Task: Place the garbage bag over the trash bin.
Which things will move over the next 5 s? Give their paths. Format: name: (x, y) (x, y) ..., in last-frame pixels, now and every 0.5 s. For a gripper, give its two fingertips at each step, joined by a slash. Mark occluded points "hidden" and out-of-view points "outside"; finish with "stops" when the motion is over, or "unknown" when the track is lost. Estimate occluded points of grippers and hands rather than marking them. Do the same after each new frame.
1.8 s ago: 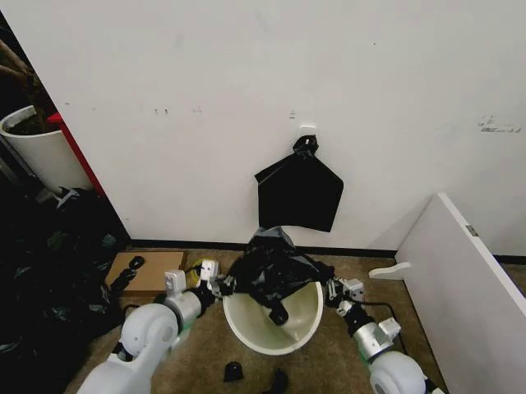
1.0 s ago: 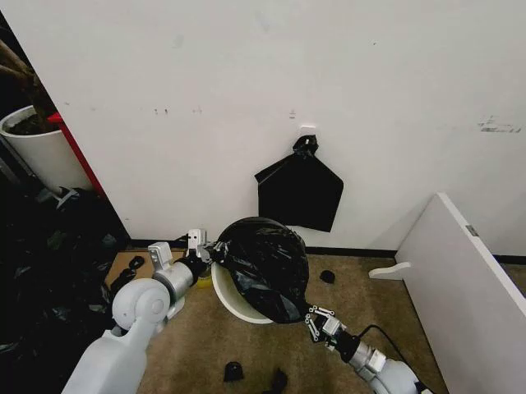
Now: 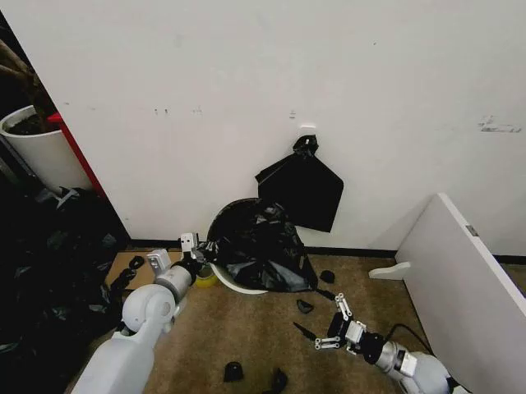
black garbage bag: (261, 248) (263, 251) (266, 254) (271, 259) (271, 259) (273, 263) (275, 266) (268, 257) (261, 240) (261, 255) (266, 258)
white trash bin: (255, 246) (258, 250) (263, 254) (267, 258) (268, 256) (271, 256) (273, 257) (266, 249) (261, 236) (261, 253) (266, 253)
robot's left gripper: (221, 233)/(221, 233) (225, 238)/(225, 238) (226, 236)/(227, 236) (233, 236)/(233, 236) (233, 236)/(234, 236) (239, 234)/(239, 234) (239, 244)/(239, 244) (229, 237)/(229, 237) (224, 229)/(224, 229) (225, 240)/(225, 240) (231, 242)/(231, 242)
robot's right gripper: (311, 292)/(297, 322) (318, 256)/(290, 285) (300, 260)/(273, 289) (291, 276)/(281, 286) (282, 286)/(282, 286) (257, 344)/(257, 345) (280, 331)/(280, 331) (285, 319)/(285, 320) (289, 313)/(281, 334) (289, 261)/(266, 275) (283, 263)/(277, 264)

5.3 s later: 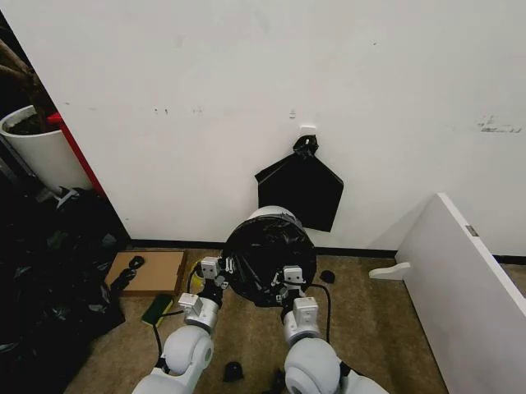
black garbage bag: (270, 259) (271, 259) (270, 264) (271, 269) (271, 270) (269, 270) (271, 273) (273, 275) (270, 271) (270, 268) (271, 267)
white trash bin: (270, 254) (271, 253) (270, 258) (271, 264) (271, 264) (269, 264) (271, 267) (273, 268) (270, 264) (270, 261) (271, 259)
robot's left gripper: (233, 241)/(233, 241) (233, 240)/(233, 240) (233, 244)/(233, 244) (233, 249)/(233, 249) (234, 251)/(234, 251) (234, 252)/(235, 252) (234, 254)/(234, 254) (234, 253)/(234, 253) (232, 249)/(233, 249) (235, 247)/(235, 247) (232, 243)/(232, 243)
robot's right gripper: (280, 259)/(280, 259) (282, 255)/(282, 255) (272, 251)/(272, 251) (284, 240)/(283, 240) (288, 239)/(288, 239) (273, 240)/(273, 240) (284, 234)/(284, 234) (295, 239)/(295, 239) (277, 249)/(277, 249) (264, 266)/(264, 266) (276, 258)/(276, 258)

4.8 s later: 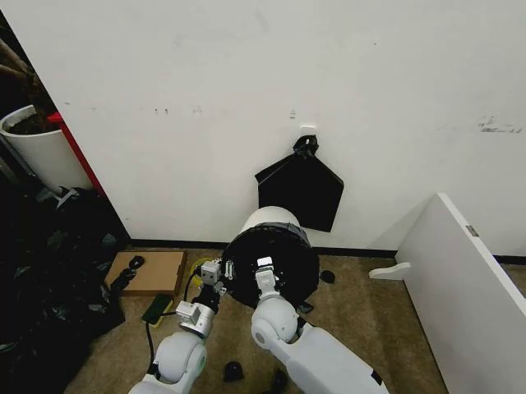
black garbage bag: (270, 266) (271, 268) (271, 269) (271, 267) (271, 263) (271, 259) (274, 259) (277, 260) (257, 252) (233, 248) (210, 244)
white trash bin: (270, 259) (271, 260) (271, 261) (271, 259) (271, 254) (272, 249) (275, 248) (278, 248) (259, 244) (239, 242) (219, 241)
robot's left gripper: (234, 243)/(234, 243) (233, 243)/(233, 243) (237, 245)/(237, 245) (231, 242)/(231, 242) (225, 232)/(225, 232) (229, 231)/(229, 231) (235, 234)/(235, 234) (238, 235)/(238, 235) (223, 230)/(223, 230) (208, 251)/(208, 251) (188, 251)/(188, 251)
robot's right gripper: (268, 265)/(267, 265) (281, 248)/(281, 248) (270, 258)/(270, 258) (264, 239)/(264, 239) (264, 250)/(264, 250) (260, 270)/(260, 270) (272, 263)/(272, 263) (271, 252)/(271, 252) (259, 239)/(259, 239) (251, 247)/(251, 247) (290, 248)/(271, 250)

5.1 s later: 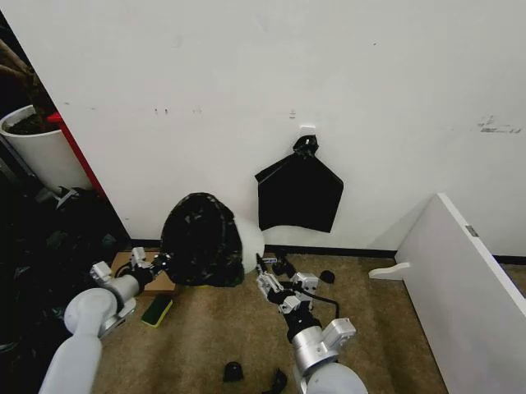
black garbage bag: (201, 242) (201, 247) (212, 252) (217, 246) (221, 243) (214, 237) (210, 233) (217, 234) (222, 233) (227, 240) (227, 243)
white trash bin: (211, 239) (215, 243) (224, 247) (225, 242) (228, 240) (223, 233) (220, 229) (228, 230) (233, 228) (236, 235) (235, 238)
robot's left gripper: (181, 249)/(181, 249) (179, 250)/(179, 250) (188, 251)/(188, 251) (192, 248)/(192, 248) (192, 246)/(192, 245) (178, 233)/(178, 233) (184, 236)/(185, 236) (191, 238)/(191, 238) (197, 238)/(197, 238) stops
robot's right gripper: (284, 255)/(263, 255) (262, 260)/(232, 267) (279, 245)/(247, 253) (285, 242)/(256, 249) (299, 226)/(267, 235) (289, 257)/(259, 270) (272, 269)/(243, 284) (273, 263)/(245, 273) (281, 254)/(258, 262) (271, 270)/(249, 288) (288, 290)/(272, 318)

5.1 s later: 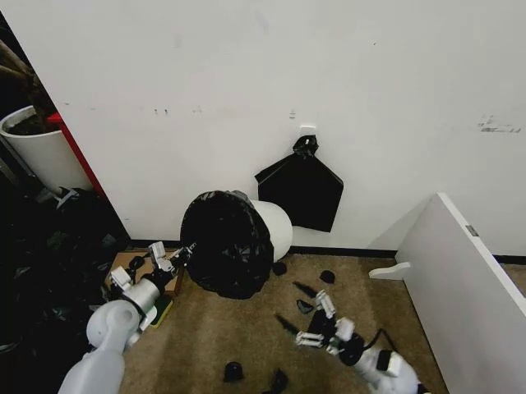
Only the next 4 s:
black garbage bag: (227, 244) (228, 249) (229, 253) (253, 289) (250, 304) (251, 310) stops
white trash bin: (235, 239) (232, 245) (230, 251) (253, 285) (250, 300) (251, 306) stops
robot's left gripper: (199, 237)/(199, 237) (192, 248)/(192, 248) (195, 247)/(196, 247) (217, 283)/(217, 283) (214, 298)/(214, 298) (211, 302)/(224, 295) (180, 265)/(208, 256) (177, 231)/(214, 235) (175, 239)/(212, 242)
robot's right gripper: (295, 286)/(279, 316) (322, 239)/(300, 257) (327, 221)/(293, 233) (330, 223)/(294, 234) (323, 227)/(288, 238) (321, 228)/(286, 240) (333, 226)/(298, 234) (395, 234)/(355, 233) (400, 246)/(358, 247)

